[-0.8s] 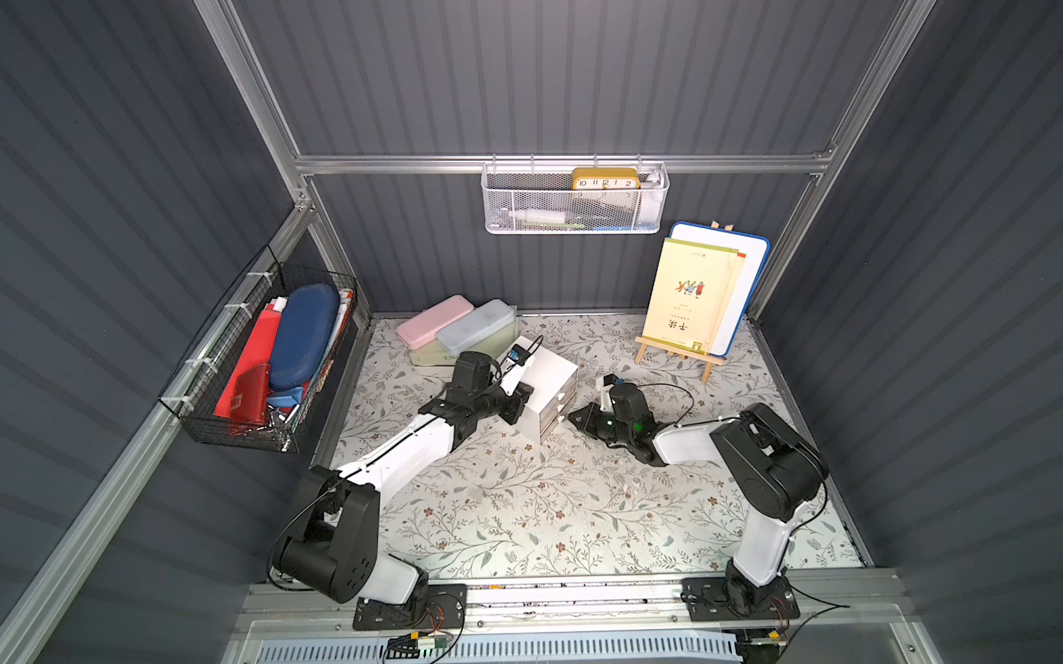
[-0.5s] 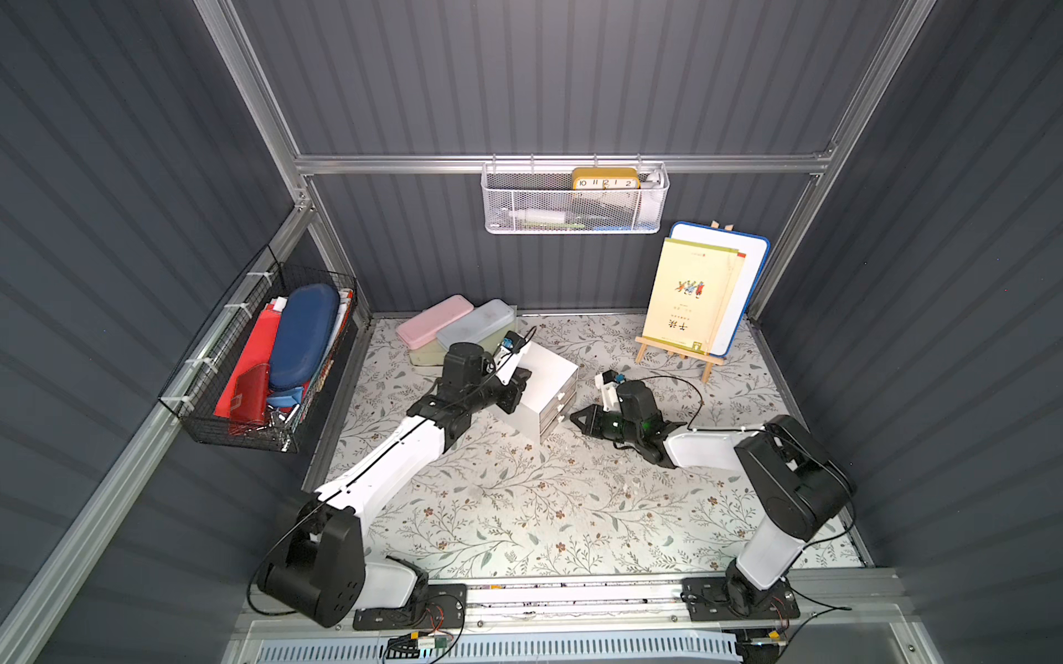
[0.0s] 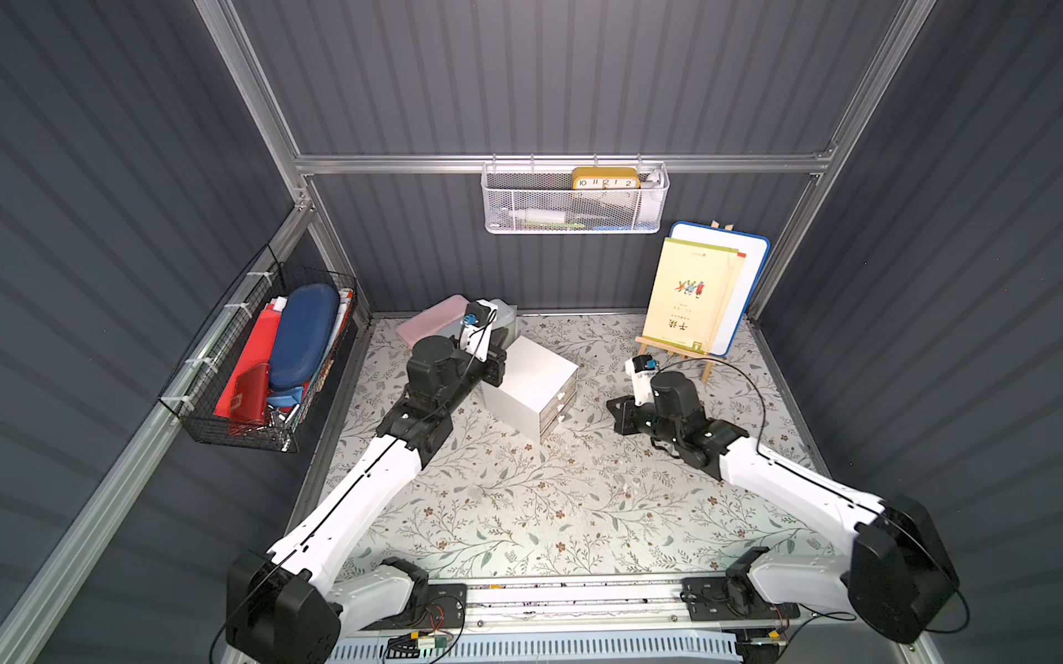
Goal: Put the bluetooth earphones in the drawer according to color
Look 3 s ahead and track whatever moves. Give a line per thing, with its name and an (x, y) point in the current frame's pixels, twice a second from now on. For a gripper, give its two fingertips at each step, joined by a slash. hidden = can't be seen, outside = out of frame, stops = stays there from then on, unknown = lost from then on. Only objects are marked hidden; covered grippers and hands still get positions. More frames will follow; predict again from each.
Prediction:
robot's left gripper: (504, 330)/(505, 331) (416, 329)/(453, 323) (370, 384)/(410, 356) (368, 392)/(405, 367) (368, 383)/(407, 365) stops
robot's right gripper: (608, 403)/(609, 403) (668, 391)/(696, 389) (706, 394)/(751, 406) (719, 401)/(760, 416) (702, 398)/(742, 408) (694, 389)/(734, 397) (695, 391)/(735, 398)

